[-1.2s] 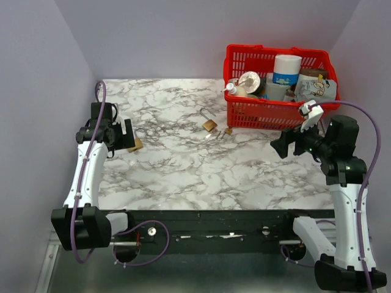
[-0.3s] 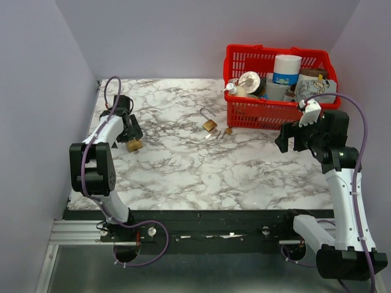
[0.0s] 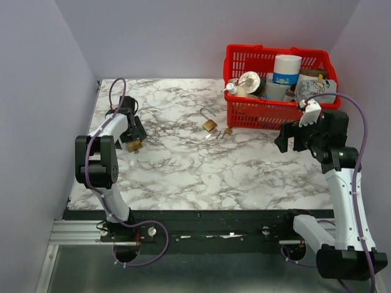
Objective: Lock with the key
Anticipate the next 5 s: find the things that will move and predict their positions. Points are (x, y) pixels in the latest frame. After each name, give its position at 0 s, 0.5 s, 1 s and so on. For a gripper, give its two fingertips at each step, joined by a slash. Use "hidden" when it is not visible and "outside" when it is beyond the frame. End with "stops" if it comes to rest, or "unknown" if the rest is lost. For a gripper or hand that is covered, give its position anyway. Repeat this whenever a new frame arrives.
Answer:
large brass padlock: (134, 142) (139, 144) (143, 145) (147, 147) (151, 148) (155, 150) (159, 151) (163, 153) (167, 154) (171, 156) (175, 158)
robot's left gripper: (122, 148)/(139, 141) (126, 149)/(143, 143) (130, 148)/(143, 143) (143, 139)/(157, 138) (176, 139)/(184, 140) (190, 156)/(194, 166) (196, 167)/(198, 179) (196, 165)/(198, 181) (187, 150)/(185, 177) (197, 175)/(185, 186) (204, 165)/(196, 189)
robot's right gripper: (276, 140)/(297, 135) (274, 140)/(294, 135) (269, 141)/(288, 134) (257, 148)/(269, 137) (239, 151)/(247, 134) (224, 167)/(224, 144) (216, 171)/(214, 160) (214, 168)/(214, 168) (219, 179)/(219, 179) (212, 180)/(212, 180) (214, 168)/(214, 168)

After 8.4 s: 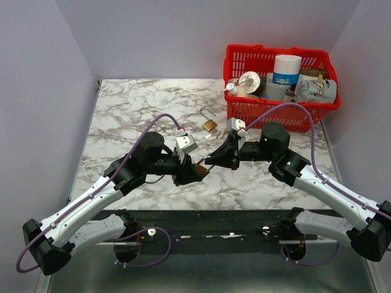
large brass padlock: (203, 168) (202, 168) (203, 170) (208, 182) (205, 189) (206, 197) (207, 197) (209, 189) (210, 174) (212, 168) (212, 168)
small silver key: hidden hidden hidden hidden (197, 203) (199, 211) (201, 218) hidden (223, 164) (225, 164) hidden
robot's left gripper: (203, 174)/(204, 177) (194, 186)/(196, 189) (200, 153)/(205, 173) (185, 154)/(184, 179) (205, 176)/(196, 187) (213, 200)/(205, 202) (212, 203)/(210, 203) (210, 196)/(208, 199) (209, 167)/(210, 171) (215, 170)/(215, 174) (216, 171)/(216, 175)
robot's right gripper: (203, 162)/(203, 162) (195, 172)/(195, 172) (208, 162)/(208, 162) (215, 177)/(215, 177) (210, 178)/(210, 178) (207, 185)/(207, 185) (205, 189)/(204, 187) (217, 156)/(214, 140) (239, 182)/(237, 157) (224, 184)/(221, 169) (219, 177)/(217, 168)

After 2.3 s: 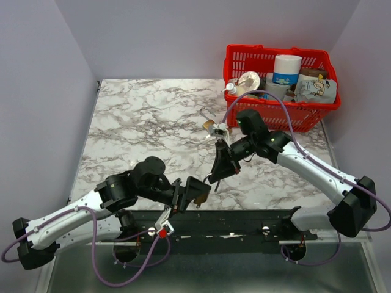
large brass padlock: (205, 192) (206, 201) (208, 193) (210, 183) (211, 168) (212, 168) (211, 167) (212, 162) (211, 160) (211, 164) (213, 173)
small silver key: (198, 206) (201, 218) hidden hidden (224, 164) (227, 164) hidden (228, 153) (228, 153) (227, 159) hidden
robot's left gripper: (211, 190)/(200, 195) (212, 202)/(208, 203) (210, 202)/(208, 203) (210, 176)/(209, 180) (213, 170)/(213, 174) (216, 171)/(216, 174) (216, 171)/(216, 174) (198, 161)/(200, 178) (206, 163)/(206, 166) (204, 168)/(204, 168) (206, 175)/(206, 175)
robot's right gripper: (209, 180)/(209, 180) (206, 188)/(206, 188) (206, 179)/(199, 167) (237, 170)/(236, 145) (230, 185)/(226, 163) (220, 178)/(218, 168) (217, 172)/(217, 168) (219, 164)/(219, 161) (218, 164)/(217, 160) (220, 174)/(220, 153) (220, 180)/(218, 161)

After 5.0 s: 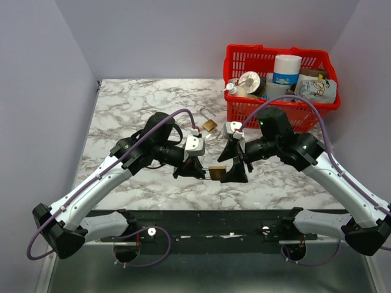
large brass padlock: (213, 173) (214, 172) (216, 169) (218, 164) (218, 164) (218, 164) (215, 163) (212, 161) (209, 147) (202, 126) (198, 123)
robot's left gripper: (206, 175)/(206, 175) (207, 174)/(207, 174) (198, 161)/(198, 180) (202, 157)/(203, 169) (204, 164)/(204, 164) (208, 164)/(208, 164) (212, 167)/(212, 167) (207, 159)/(207, 159) (204, 138)/(208, 146) (183, 124)/(196, 122) (188, 126)/(200, 119)
robot's right gripper: (220, 180)/(218, 161) (216, 178)/(216, 175) (219, 176)/(219, 172) (216, 173)/(216, 169) (216, 171)/(216, 168) (215, 172)/(215, 168) (213, 176)/(213, 173) (212, 173)/(212, 169) (206, 161)/(207, 158) (200, 134)/(202, 132) (191, 134)/(194, 131)

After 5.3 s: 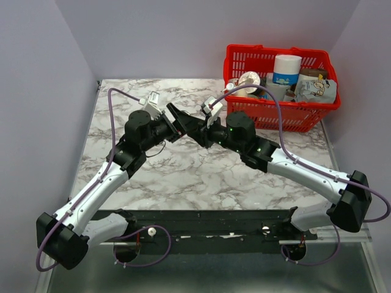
large brass padlock: hidden hidden (183, 130) (185, 129) (186, 129) (183, 127) (172, 128) (153, 143) (145, 155) stops
small silver key: hidden hidden (191, 140) (193, 137) (194, 138) (191, 137) (188, 136) hidden (170, 138) hidden (161, 153)
robot's left gripper: (192, 128)/(202, 121) (192, 129)/(200, 123) (181, 131)/(190, 123) (182, 129)/(190, 120) (183, 130)/(191, 121) (183, 131)/(190, 121) (164, 117)/(171, 106) (148, 134)/(163, 131) (138, 157)/(153, 157) stops
robot's right gripper: (188, 132)/(191, 129) (188, 134)/(191, 131) (192, 135)/(200, 127) (190, 141)/(195, 135) (192, 140)/(193, 138) (191, 139)/(191, 139) (189, 142)/(189, 142) (177, 138)/(177, 138) (169, 148)/(169, 148) (165, 155)/(165, 155) (163, 158)/(163, 158)

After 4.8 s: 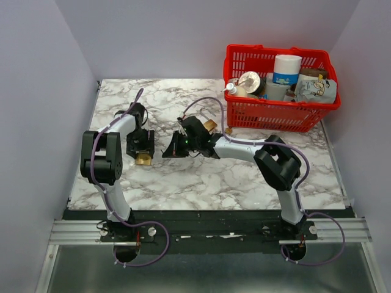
small silver key: (162, 152) (159, 155) (157, 159) stops
robot's left gripper: (138, 158)/(152, 157) (132, 151)/(150, 147) (120, 130)/(138, 124) (119, 131)/(137, 123) (120, 125)/(138, 118) stops
robot's right gripper: (163, 157)/(163, 157) (162, 158)/(162, 158) (158, 162)/(158, 162) (156, 162)/(162, 165) (168, 144)/(183, 134) (205, 135)/(218, 123) (200, 131)/(212, 119) (201, 131)/(212, 120) (199, 132)/(209, 122) (202, 132)/(214, 121) (201, 132)/(212, 122)

